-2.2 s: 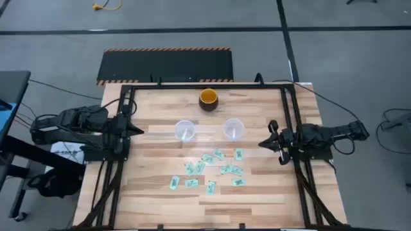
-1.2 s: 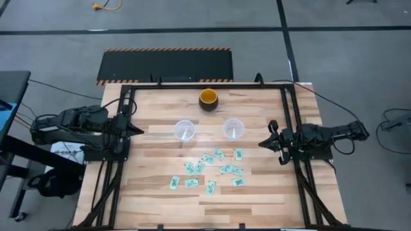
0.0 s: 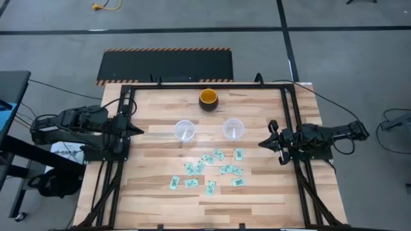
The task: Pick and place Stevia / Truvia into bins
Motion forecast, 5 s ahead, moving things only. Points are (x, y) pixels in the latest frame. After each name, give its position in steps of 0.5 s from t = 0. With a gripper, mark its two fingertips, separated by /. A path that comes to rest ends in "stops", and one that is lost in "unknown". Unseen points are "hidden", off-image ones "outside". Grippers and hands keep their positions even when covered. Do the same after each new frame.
robot's left gripper: (145, 132)/(145, 132) (145, 132)/(145, 132) (150, 127)/(150, 127) (163, 146)/(163, 146) (158, 146)/(158, 146) stops
robot's right gripper: (258, 145)/(258, 145) (258, 145)/(258, 145) (258, 145)/(258, 145) (258, 145)/(258, 145) (258, 145)/(258, 145) (258, 145)/(258, 145) (258, 145)/(258, 145) (258, 145)/(258, 145) (264, 139)/(264, 139) (266, 137)/(266, 137) (265, 132)/(265, 132)

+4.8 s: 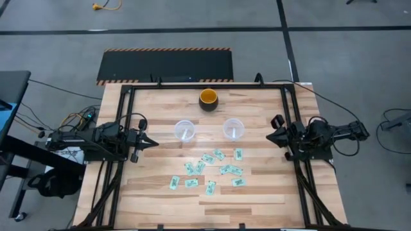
robot's right gripper: (266, 137)/(266, 137) (265, 119)/(265, 119) (264, 115)/(264, 115) (260, 127)/(261, 122) (253, 136)/(254, 130) (248, 143)/(248, 138) (245, 149)/(245, 144) (242, 152)/(242, 147) (240, 155)/(240, 150) (241, 156)/(241, 151) (240, 159)/(240, 155)

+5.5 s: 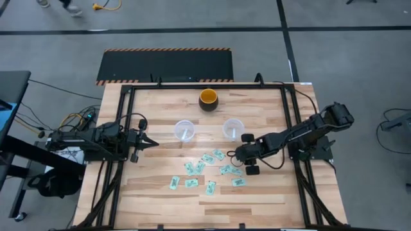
robot's right gripper: (242, 160)/(241, 155) (242, 162)/(241, 157) (241, 163)/(240, 158) (241, 163)/(239, 159) (241, 163)/(240, 158) (240, 162)/(240, 160) (240, 160)/(240, 160) (241, 160)/(241, 160) (241, 158)/(241, 158) (236, 155)/(236, 155) (234, 135)/(234, 135)

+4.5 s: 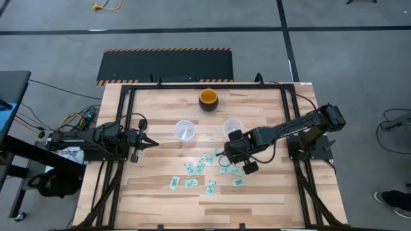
robot's right gripper: (236, 155)/(236, 155) (234, 135)/(234, 135) (235, 128)/(235, 128) (235, 134)/(235, 134) (235, 134)/(235, 132) (239, 141)/(238, 138) (240, 160)/(239, 157) (237, 169)/(237, 166) (236, 172)/(236, 169) (236, 176)/(235, 168) (237, 177)/(236, 170)

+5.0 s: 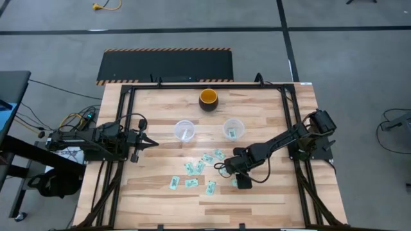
robot's right gripper: (237, 177)/(236, 170) (237, 174)/(236, 169) (236, 170)/(235, 169) (239, 169)/(239, 168) (245, 160)/(245, 160) (238, 129)/(238, 129) (238, 127)/(237, 125) (237, 131)/(237, 128) (239, 145)/(238, 142) (249, 167)/(249, 164) (246, 179)/(246, 176)

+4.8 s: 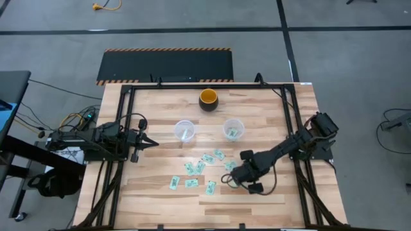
robot's right gripper: (248, 176)/(247, 173) (245, 181)/(244, 178) (243, 185)/(241, 179) (241, 186)/(239, 179) (241, 184)/(240, 179) (242, 182)/(241, 179) (245, 168)/(245, 167) (238, 145)/(238, 144) (235, 127)/(235, 126) stops

